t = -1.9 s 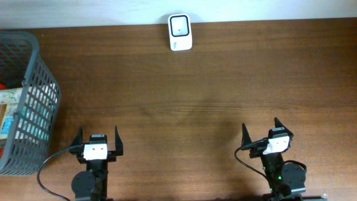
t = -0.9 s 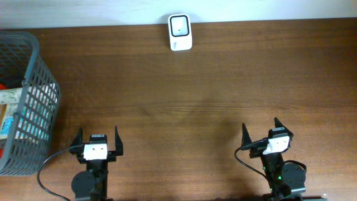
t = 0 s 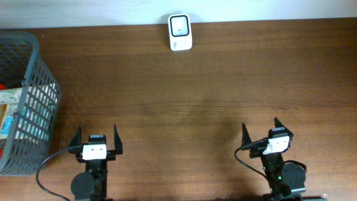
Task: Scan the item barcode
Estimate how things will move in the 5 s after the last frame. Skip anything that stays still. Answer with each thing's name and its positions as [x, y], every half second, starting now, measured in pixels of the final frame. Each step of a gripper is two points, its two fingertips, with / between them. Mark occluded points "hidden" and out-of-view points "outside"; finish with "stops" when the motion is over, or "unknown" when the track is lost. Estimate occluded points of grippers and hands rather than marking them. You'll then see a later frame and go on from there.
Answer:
small teal tissue pack: [31, 112] [31, 112] [31, 112] [31, 112] hidden [31, 112] [31, 112] [31, 112] [42, 112] [99, 111] [155, 110]
left gripper: [80, 126]/[115, 124] [80, 126]/[115, 124] [79, 126]/[115, 124] [75, 118]/[113, 117] [94, 80]/[109, 94] [58, 56]/[59, 74] outside [17, 95]/[15, 112] [32, 98]/[29, 112] [92, 98]/[90, 114] [153, 99]/[151, 116]

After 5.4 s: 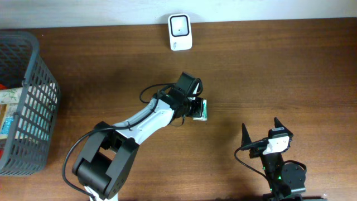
white tube with gold cap: [21, 95] [21, 95] [21, 95] [19, 92] [12, 84] [6, 77] [54, 76] [149, 93] [181, 115] stops
left gripper: [201, 99]/[200, 117] [133, 88]/[131, 103] [64, 76]/[62, 89] [23, 70]/[20, 81] outside outside outside [141, 85]/[155, 84] [166, 98]/[180, 103] [107, 49]/[111, 63] [9, 89]/[13, 92]

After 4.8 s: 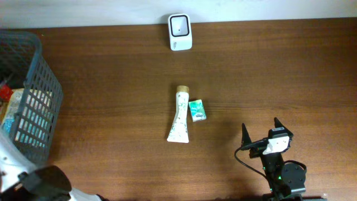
light teal pouch: [29, 122] [29, 122] [29, 122] [7, 104] [48, 64] [147, 99] [152, 109] [153, 113] stops
left gripper: [2, 84]/[11, 77] [20, 97]/[16, 115] [19, 104]/[16, 114] [4, 86]/[2, 96] [49, 42]/[52, 56] [158, 82]/[158, 90] [142, 45]/[144, 65] [96, 53]/[96, 74] [30, 90]/[25, 107] [20, 99]/[16, 116] [19, 104]/[16, 115]

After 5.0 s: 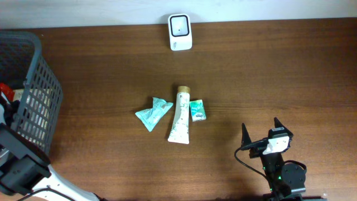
small teal tissue pack: [197, 111] [197, 111] [197, 111] [197, 111] [199, 111] [204, 111] [209, 112] stops
white tube with gold cap: [180, 115] [180, 115] [180, 115] [180, 115] [182, 115] [188, 116] [194, 117] stops
light teal pouch: [153, 113] [153, 113] [153, 113] [153, 113] [158, 114] [170, 115] [182, 117] stops
pale yellow snack bag: [26, 116] [26, 116] hidden [111, 81] [133, 110] [144, 114] [155, 118] stops
orange spaghetti packet: [3, 121] [3, 121] [3, 121] [3, 121] [3, 121] [3, 121] [3, 121] [3, 121] [3, 121] [3, 121] [10, 118]
left gripper: [19, 104]/[16, 115] [19, 104]/[16, 115] outside [94, 82]/[100, 94] [113, 93]/[119, 106] [104, 66]/[111, 84] [95, 39]/[104, 61] [24, 54]/[36, 74] [4, 93]/[21, 93] [0, 110]/[15, 109] [7, 110]/[19, 111]

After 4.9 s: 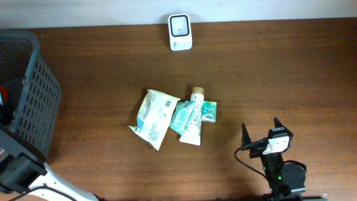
orange spaghetti packet: [3, 121] [38, 106] [73, 91] [106, 85] [129, 107] stops
left gripper: [0, 113]/[12, 114] [34, 100]/[47, 100] [69, 88]/[81, 87] [101, 82]/[113, 80] [122, 97]/[136, 98] [68, 52]/[79, 70] [35, 42]/[46, 68] [27, 48]/[39, 74] stops

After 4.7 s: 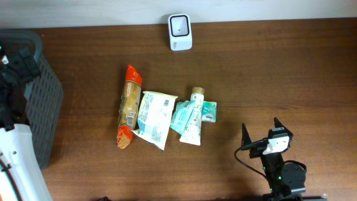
small teal tissue pack: [209, 112] [209, 112] [209, 112] [209, 112] [209, 112] [209, 112] [209, 112] [209, 112] [217, 107] [228, 101] [229, 102]
right gripper: [243, 123]/[276, 118] [243, 123]/[276, 118] [243, 123]/[276, 118] [243, 124]/[275, 118] [240, 125]/[272, 117] [236, 129]/[246, 113] [226, 127]/[222, 108] [212, 120]/[212, 104] [216, 116]/[219, 99] [226, 101]/[229, 86] [216, 92]/[219, 75]

